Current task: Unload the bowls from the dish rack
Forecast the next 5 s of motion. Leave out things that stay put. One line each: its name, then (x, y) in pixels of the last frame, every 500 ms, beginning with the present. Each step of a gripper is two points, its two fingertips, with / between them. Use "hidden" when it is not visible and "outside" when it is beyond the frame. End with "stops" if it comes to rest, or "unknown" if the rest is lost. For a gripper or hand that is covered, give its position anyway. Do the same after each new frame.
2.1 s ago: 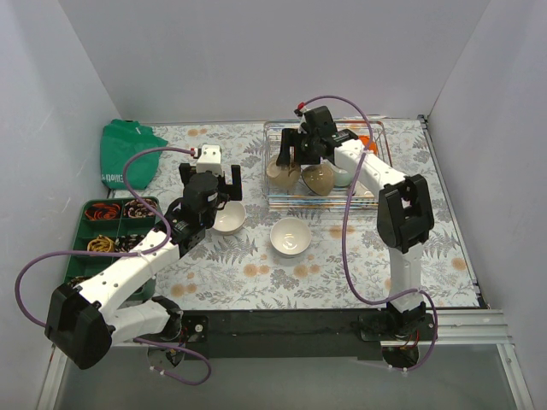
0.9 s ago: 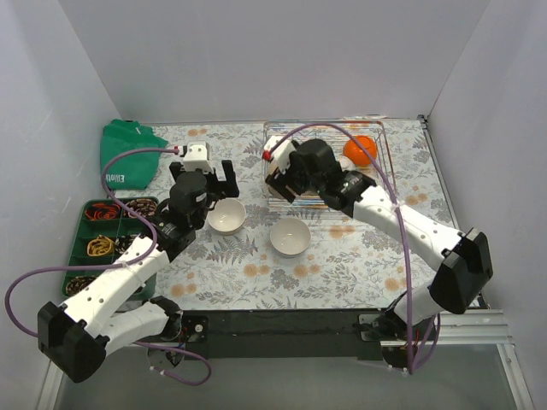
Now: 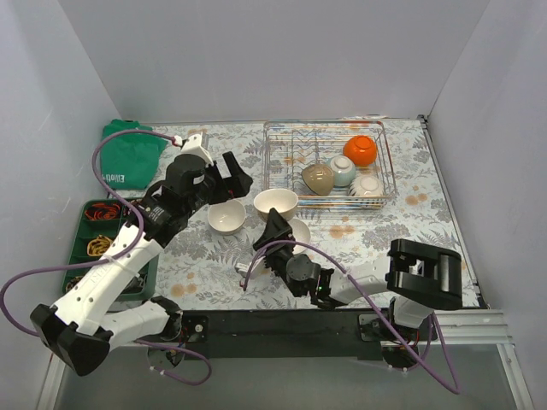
beige bowl: (276, 204) (270, 202) (268, 205) (265, 208) (244, 192) (233, 194) (230, 201) (229, 209) stops
robot's left gripper: (222, 186)/(252, 179) (234, 199)/(261, 192) (248, 211)/(259, 208) (247, 209)/(250, 208) (216, 188)/(219, 187) (210, 196)/(213, 195) (210, 199)/(213, 198) (206, 203)/(218, 200) (205, 200)/(214, 198) (201, 197)/(213, 194) (184, 201)/(209, 194)
robot's right gripper: (272, 221)/(270, 209) (265, 220)/(261, 209) (263, 221)/(259, 211) (260, 225)/(253, 216) (266, 222)/(268, 207) (270, 217)/(287, 194) (289, 209)/(314, 188) (296, 207)/(322, 188) (297, 206)/(322, 186) (302, 184)/(328, 168) (305, 180)/(329, 166)

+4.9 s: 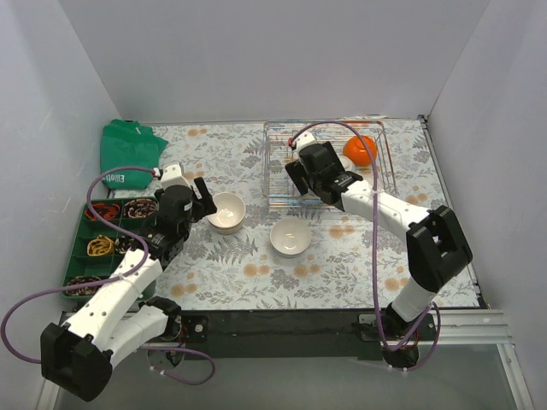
brown bowl with black interior: (318, 179) (318, 179) (318, 179) (322, 175) (331, 173) (307, 194) (292, 206) (286, 213) (277, 211) (255, 202) (230, 205)
robot's left gripper: (186, 202)/(210, 195) (181, 202)/(211, 193) (181, 202)/(211, 194) (183, 202)/(213, 194) (199, 203)/(228, 199) (233, 200)/(257, 198) (258, 201)/(278, 201) (269, 204)/(276, 204) (271, 213)/(273, 213) (236, 199)/(238, 198) (211, 207)/(213, 207)
robot's right gripper: (304, 179)/(329, 165) (304, 182)/(327, 168) (307, 183)/(326, 170) (310, 175)/(330, 163) (313, 165)/(336, 158) (299, 187)/(319, 182) (290, 201)/(305, 199) (286, 201)/(297, 200) (290, 202)/(299, 202) (304, 198)/(320, 196) (313, 200)/(333, 197)

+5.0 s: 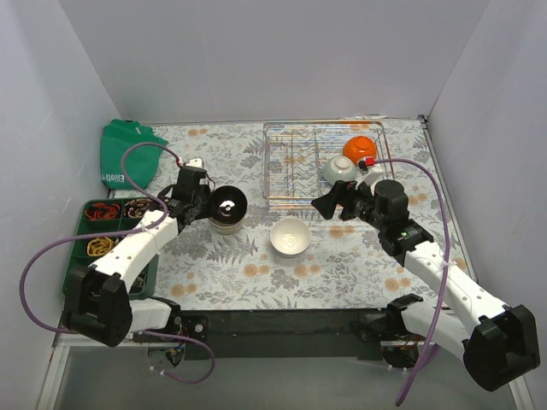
robot's left gripper: (211, 209)/(213, 208) (210, 211)/(212, 210) (204, 209)/(222, 205) (200, 208)/(221, 203) (203, 199)/(221, 194) (208, 210)/(224, 203) (201, 201)/(222, 193) (182, 204)/(213, 196) (177, 207)/(209, 199) stops
robot's right gripper: (313, 200)/(333, 197) (313, 200)/(334, 197) (314, 199)/(335, 196) (316, 198)/(338, 195) (317, 198)/(338, 194) (318, 198)/(341, 194) (329, 188)/(355, 183) (336, 182)/(363, 171) (332, 183)/(350, 162) (332, 188)/(345, 165) (332, 185)/(345, 162)

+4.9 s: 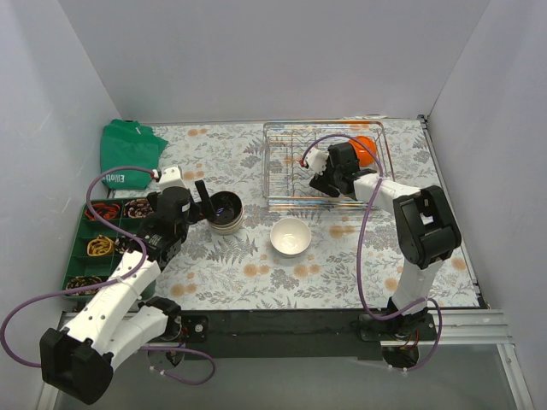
robot's right gripper: (332, 186)/(345, 163) (334, 181)/(346, 161) (336, 179)/(348, 159) (337, 173)/(352, 151) (337, 178)/(347, 153) (337, 181)/(344, 156) (336, 179)/(343, 155) (337, 177)/(344, 157) (335, 178)/(343, 161) (332, 173)/(344, 157) (328, 163)/(346, 151)

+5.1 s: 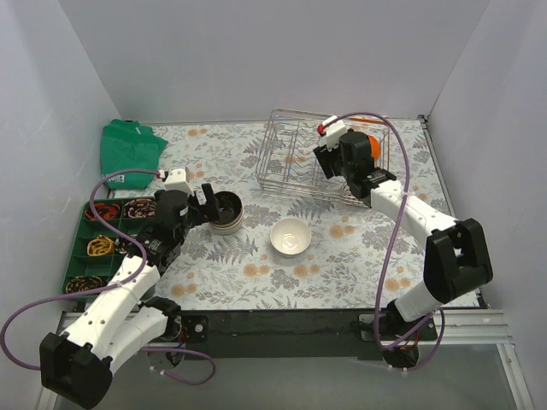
pale green bowl: hidden hidden (288, 184) (283, 192) (280, 194) (262, 202) (250, 235) (249, 251) stops
robot's left gripper: (187, 204)/(218, 200) (205, 198)/(234, 196) (237, 193)/(261, 192) (256, 187)/(277, 185) (271, 190)/(275, 189) (258, 199)/(260, 199) (233, 235)/(236, 235) (232, 256)/(234, 256) (227, 251)/(240, 248) (210, 227)/(240, 221) (183, 194)/(215, 185)
robot's right gripper: (326, 160)/(346, 149) (314, 162)/(333, 156) (298, 183)/(310, 177) (296, 195)/(300, 188) (294, 196)/(296, 190) (293, 203)/(298, 194) (303, 201)/(320, 192) (315, 202)/(338, 193) (330, 191)/(358, 182) (347, 153)/(377, 146) (348, 147)/(373, 135)

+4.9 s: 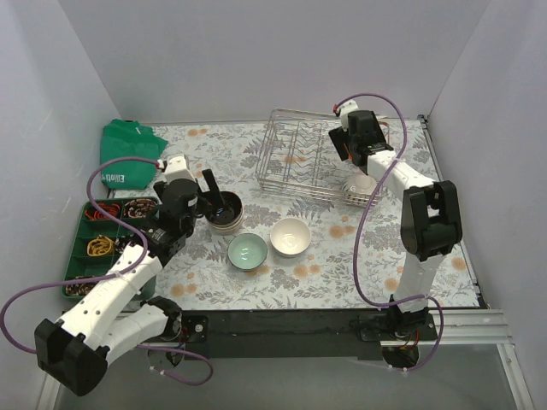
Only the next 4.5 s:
orange bowl: (363, 149) hidden (364, 149) (363, 148) (361, 145) (359, 142) (345, 152) (323, 174) (304, 190) (296, 199)
robot's left gripper: (186, 195)/(218, 187) (171, 197)/(203, 187) (172, 195)/(203, 186) (173, 197)/(205, 187) (173, 197)/(205, 187) (173, 196)/(205, 187) (180, 194)/(211, 187) (201, 194)/(230, 190) (248, 200)/(274, 201) (269, 195)/(288, 196)
robot's right gripper: (348, 147)/(373, 136) (347, 151)/(369, 138) (346, 152)/(366, 137) (348, 150)/(366, 135) (351, 152)/(366, 141) (344, 145)/(361, 134) (334, 146)/(355, 140) (315, 166)/(334, 162) (305, 187)/(316, 184) (305, 191)/(310, 187)

